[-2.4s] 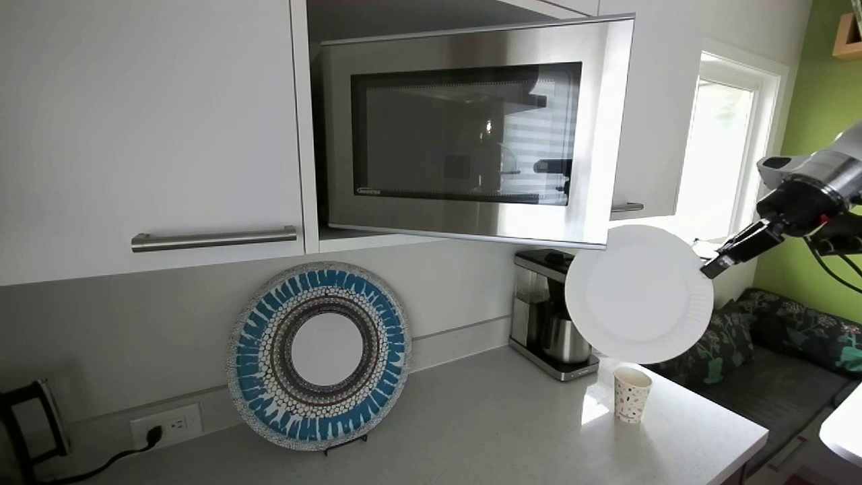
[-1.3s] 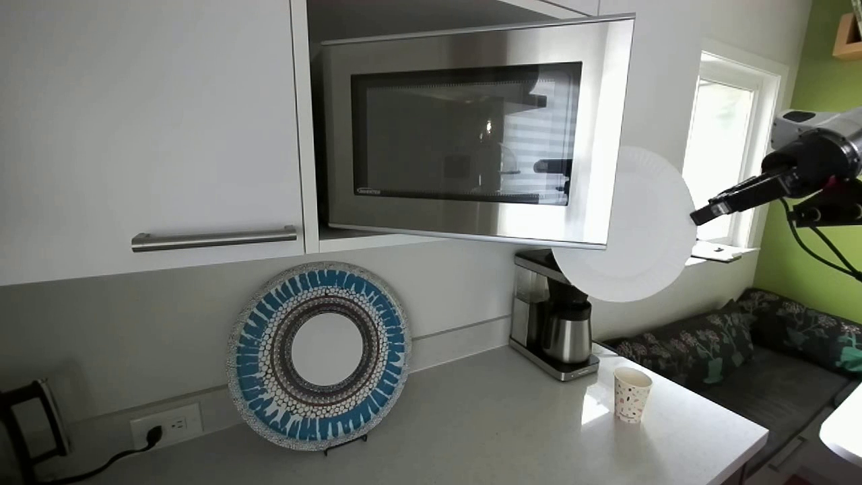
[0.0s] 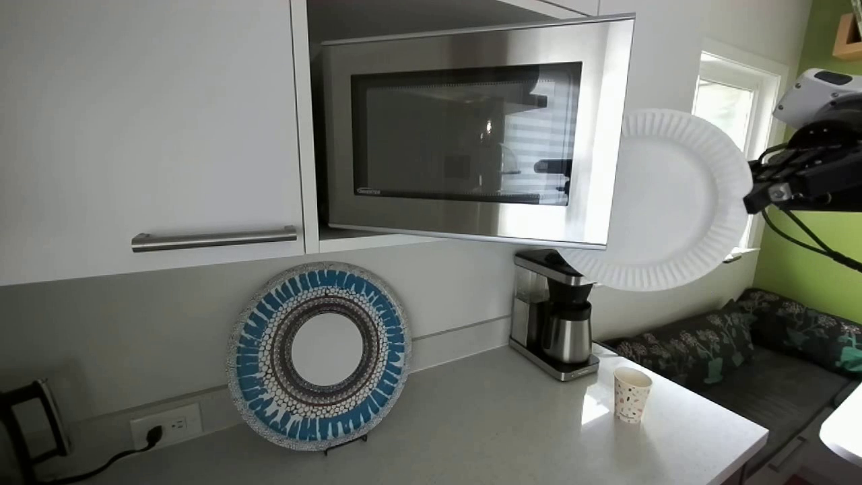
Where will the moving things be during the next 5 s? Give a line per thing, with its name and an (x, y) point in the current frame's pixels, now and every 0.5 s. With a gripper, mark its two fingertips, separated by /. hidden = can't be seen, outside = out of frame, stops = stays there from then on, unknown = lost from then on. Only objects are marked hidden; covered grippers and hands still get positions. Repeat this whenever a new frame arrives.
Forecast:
white paper plate: (649, 199) (615, 162) (590, 145) (578, 140) (577, 146) (589, 155) (590, 156) (557, 152) (518, 158) (510, 163) (509, 162)
gripper: (742, 212)/(743, 212) (676, 161)/(677, 161) (654, 152)/(654, 152) (638, 147)/(638, 147) (637, 156)/(638, 156) (652, 166)/(652, 165) (655, 164)/(655, 164) (628, 152)/(628, 152) (572, 166)/(572, 166) stops

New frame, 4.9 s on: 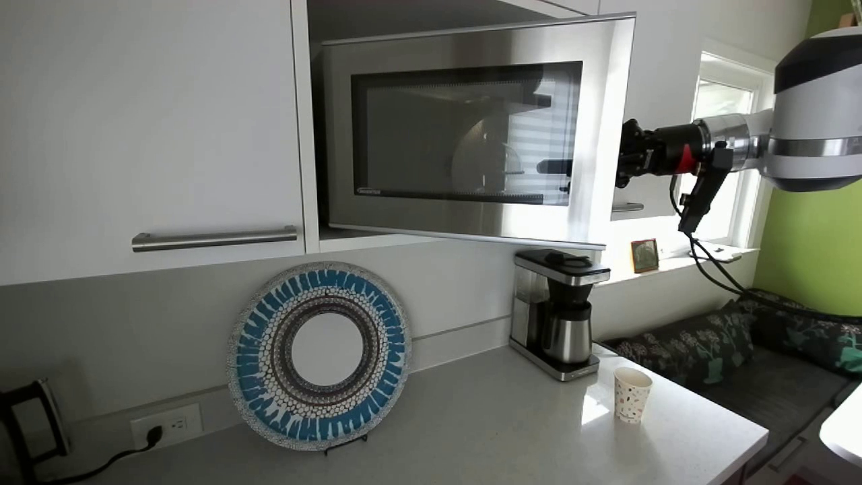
white paper plate: (510, 163) (500, 155) (488, 154) (483, 154) (477, 156) (467, 165) (455, 172) (445, 178) (435, 182) hidden hidden
gripper: (569, 167)/(569, 166) (562, 158)/(562, 158) (545, 157)/(545, 156) (542, 152)/(542, 152) (538, 153)/(538, 152) (521, 165)/(521, 165) (509, 165)/(509, 165) (493, 161)/(493, 160) (484, 160)/(484, 160) (473, 161)/(473, 156) (479, 166)/(476, 134)

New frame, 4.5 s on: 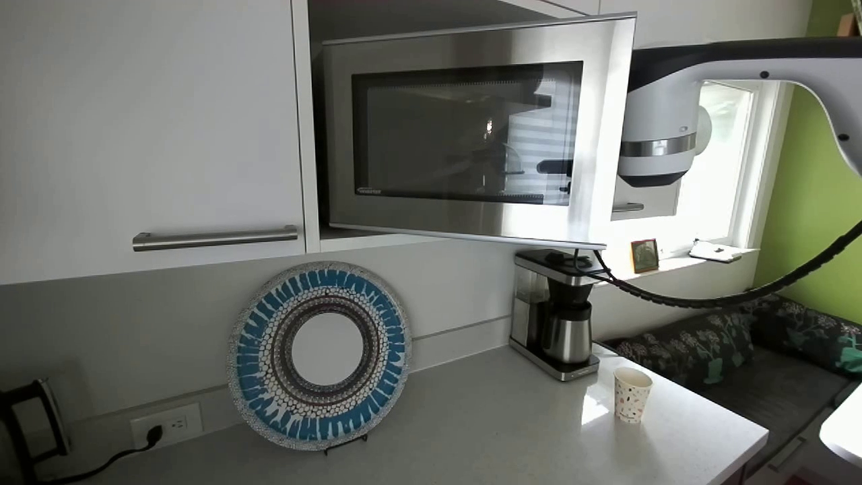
gripper: (474, 161)/(473, 157) (478, 166)/(476, 136) (495, 160)/(488, 113) (520, 142)/(510, 98) (557, 129)/(548, 93) (565, 122)/(557, 86) (619, 101)/(608, 77) (662, 93)/(656, 74) (713, 90)/(737, 61) (710, 75)/(749, 40) (669, 67)/(700, 36)

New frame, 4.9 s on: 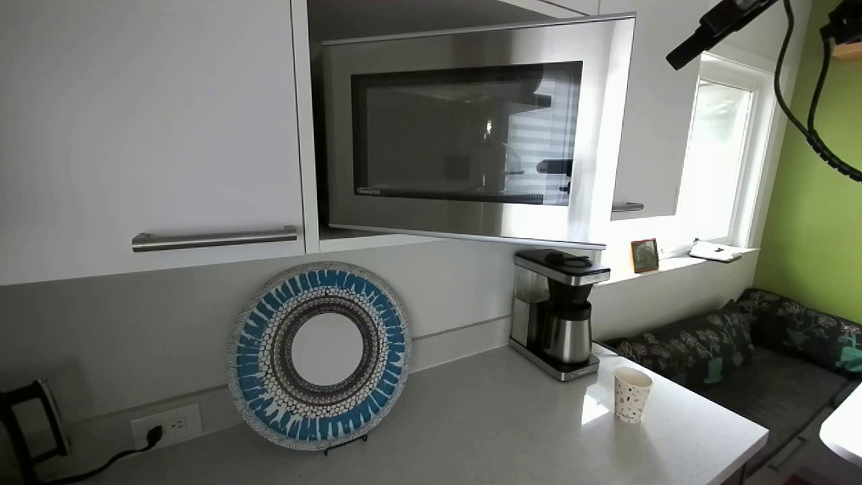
stainless steel microwave door: (471, 133) (471, 133) (471, 133) (471, 133) (470, 135) (463, 136) (455, 136) (451, 136) (444, 136) (436, 136) (432, 136)
gripper: (670, 67)/(701, 36) (671, 63)/(701, 35) (686, 36)/(701, 25) (636, 43)/(636, 42) (606, 55)/(606, 55) (564, 57)/(564, 57) (553, 90)/(553, 90) (553, 89)/(552, 89) (554, 99)/(553, 99) (540, 108)/(540, 108) (531, 107)/(531, 107)

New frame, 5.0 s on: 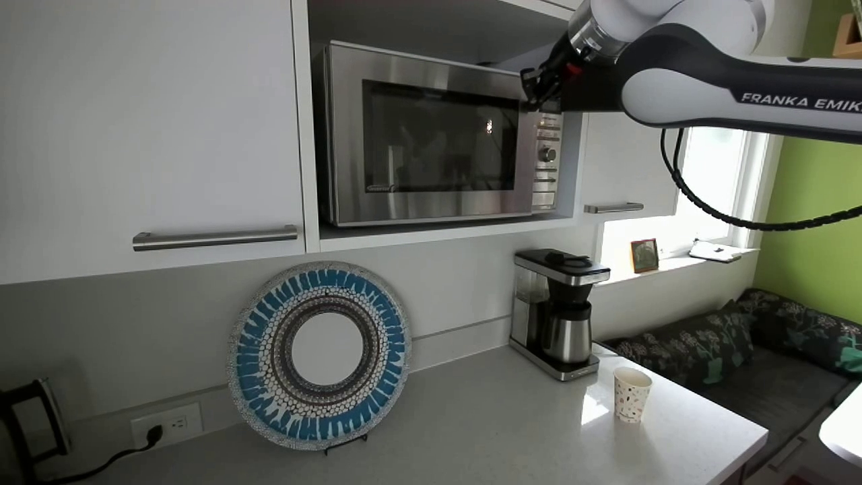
gripper: (531, 107)/(531, 107) (527, 108)/(527, 108) (525, 105)/(524, 105) (549, 101)/(525, 102) (570, 98)/(532, 98) (597, 127)/(566, 126) (618, 156)/(591, 159) (594, 184)/(582, 185) (578, 180)/(578, 180) (578, 180)/(578, 180) (584, 189)/(583, 189)

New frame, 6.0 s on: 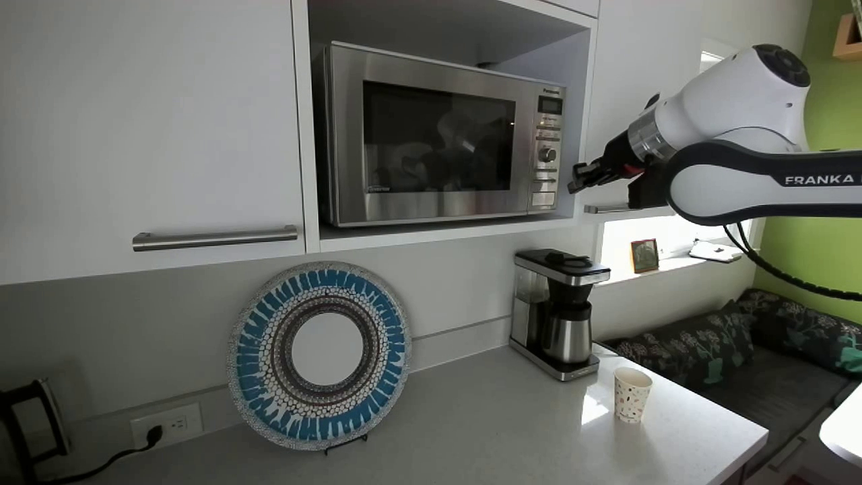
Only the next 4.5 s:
gripper: (571, 189)/(571, 189) (564, 189)/(564, 189) (560, 186)/(560, 186) (556, 187)/(556, 187) (553, 189)/(552, 189) (552, 186)/(552, 186) (552, 186)/(552, 186) (562, 185)/(562, 185) (600, 185)/(581, 191) (631, 174)/(595, 186)

